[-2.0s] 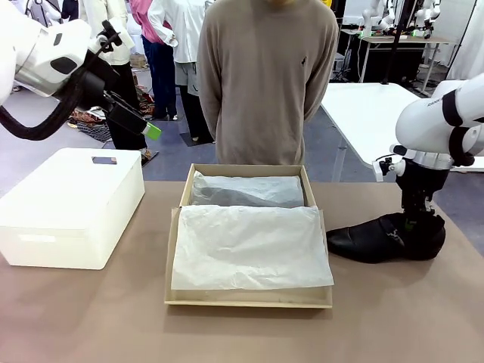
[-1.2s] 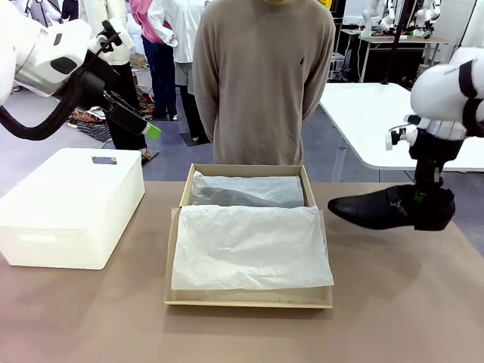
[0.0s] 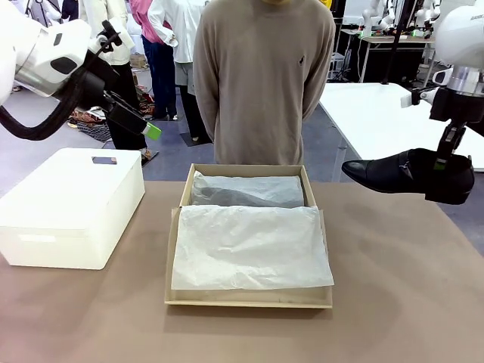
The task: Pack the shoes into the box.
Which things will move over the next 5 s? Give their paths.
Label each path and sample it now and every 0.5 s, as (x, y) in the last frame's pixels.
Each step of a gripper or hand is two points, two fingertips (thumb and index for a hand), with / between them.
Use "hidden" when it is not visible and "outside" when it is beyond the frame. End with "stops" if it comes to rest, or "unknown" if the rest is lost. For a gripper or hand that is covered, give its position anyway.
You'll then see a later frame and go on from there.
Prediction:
black leather shoe: (413, 175) (406, 168) (396, 164) (386, 160) (375, 156) (363, 147) (338, 143) (326, 144) (317, 147) (306, 149) (284, 154)
robot's right gripper: (438, 173)/(437, 174) (431, 169)/(431, 169) (411, 152)/(410, 152) (393, 157)/(391, 157) (395, 158)/(393, 158) (385, 150)/(383, 150) (355, 147)/(353, 146) (319, 152)/(317, 151) (322, 154)/(320, 154) (312, 155)/(311, 154) (277, 164)/(276, 162)

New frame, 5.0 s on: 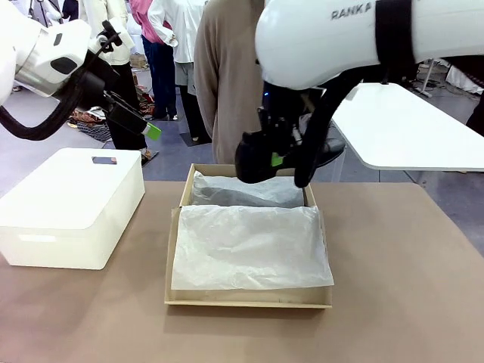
black leather shoe: (284, 154) (266, 168) (268, 166) (262, 171) (255, 177) (250, 181) (246, 187) (245, 188) (244, 191) (244, 195) (243, 208)
white tissue paper: (251, 248) (251, 248) (251, 248) (251, 248) (251, 248) (251, 248) (251, 248) (251, 248) (251, 248) (251, 248) (248, 231)
robot's right gripper: (277, 164)/(276, 162) (255, 177)/(255, 175) (257, 175)/(257, 174) (250, 180)/(249, 179) (234, 184)/(234, 183) (229, 187)/(229, 185) (224, 194)/(224, 193) (222, 193)/(222, 192) (222, 198)/(222, 196) (221, 202)/(221, 198) (220, 196)/(222, 180)

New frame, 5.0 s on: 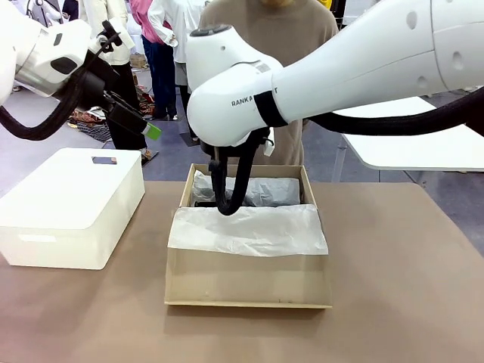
black leather shoe: (243, 208) (243, 208) (243, 208) (243, 208) (243, 208) (242, 206) (241, 204) (247, 191) (250, 203) stops
hand on the left: outside outside outside outside (241, 118)/(245, 129) (235, 149)/(237, 158) (228, 188)/(228, 196) (235, 174)/(231, 181) (245, 206)/(237, 213) (239, 219)/(234, 237) (234, 231)/(230, 261)
robot's right gripper: (220, 196)/(222, 180) (224, 186)/(227, 161) (223, 186)/(227, 161) (229, 181)/(230, 156) (276, 160)/(259, 137) (332, 157)/(298, 143) (369, 157)/(330, 149) (372, 160)/(333, 152) (372, 160)/(333, 152) (377, 155)/(336, 150) (404, 151)/(365, 156)

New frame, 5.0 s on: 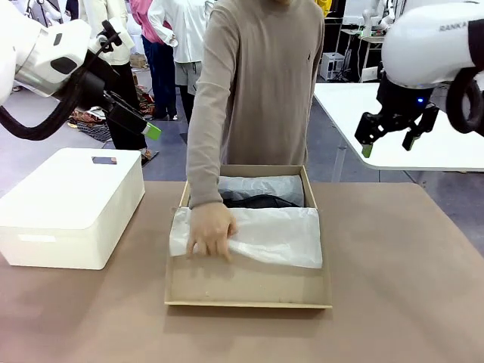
white tissue paper: (247, 236) (249, 209) (250, 187) stops
hand on the left: (234, 231)/(230, 261) (243, 192)/(239, 211) (246, 163)/(241, 173) (229, 174)/(217, 180) (226, 168)/(216, 172) (232, 130)/(229, 136) (220, 164)/(215, 170) (220, 165)/(216, 171) outside outside outside
hand on the right: outside outside (266, 150)/(273, 165) (284, 170)/(295, 175) (290, 171)/(298, 173) (303, 141)/(312, 147) (311, 178)/(314, 182) (309, 179)/(312, 183) outside outside outside
robot's right gripper: (404, 151)/(365, 156) (398, 159)/(371, 168) (398, 159)/(370, 169) (386, 162)/(370, 176) (378, 168)/(388, 189) (374, 177)/(387, 191) (380, 182)/(384, 185) (378, 182)/(378, 182) (377, 183)/(377, 183) (372, 195)/(372, 196) (363, 210)/(363, 210)

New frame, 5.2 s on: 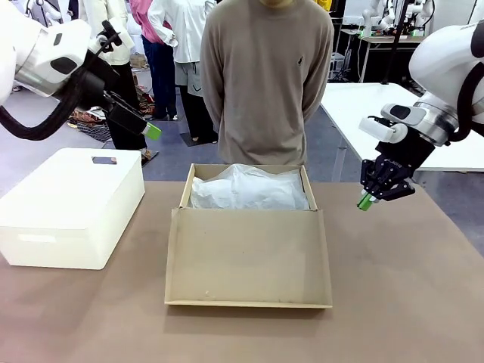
cardboard shoebox with hinged lid: (248, 237) (248, 237) (248, 237) (248, 237) (248, 237) (248, 237) (248, 237) (248, 237) (248, 237) (246, 231) (244, 224)
robot's right gripper: (360, 210)/(360, 210) (360, 209)/(360, 209) (356, 223)/(356, 223) (349, 234)/(349, 234) (339, 237)/(339, 237) (334, 246)/(334, 246) (325, 248)/(325, 249) (320, 251)/(320, 251) (317, 253)/(317, 253) (316, 247)/(316, 248) (310, 227)/(310, 227)

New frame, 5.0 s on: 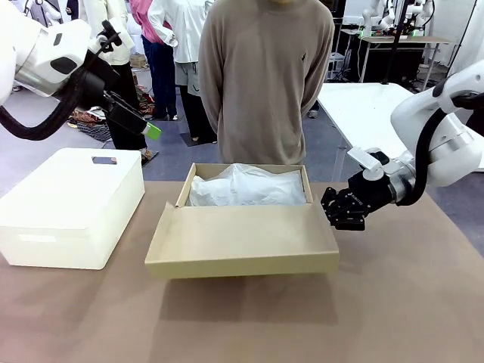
cardboard shoebox with hinged lid: (244, 224) (244, 204) (244, 191) (246, 180) (247, 188) (247, 202) stops
robot's right gripper: (310, 227)/(310, 227) (311, 218)/(311, 218) (313, 204)/(313, 204) (313, 187)/(313, 187) (309, 181)/(309, 181) (308, 179)/(308, 180) (308, 182)/(308, 182) (308, 179)/(308, 179) (309, 158)/(309, 158) (314, 155)/(314, 155) (325, 161)/(318, 166)

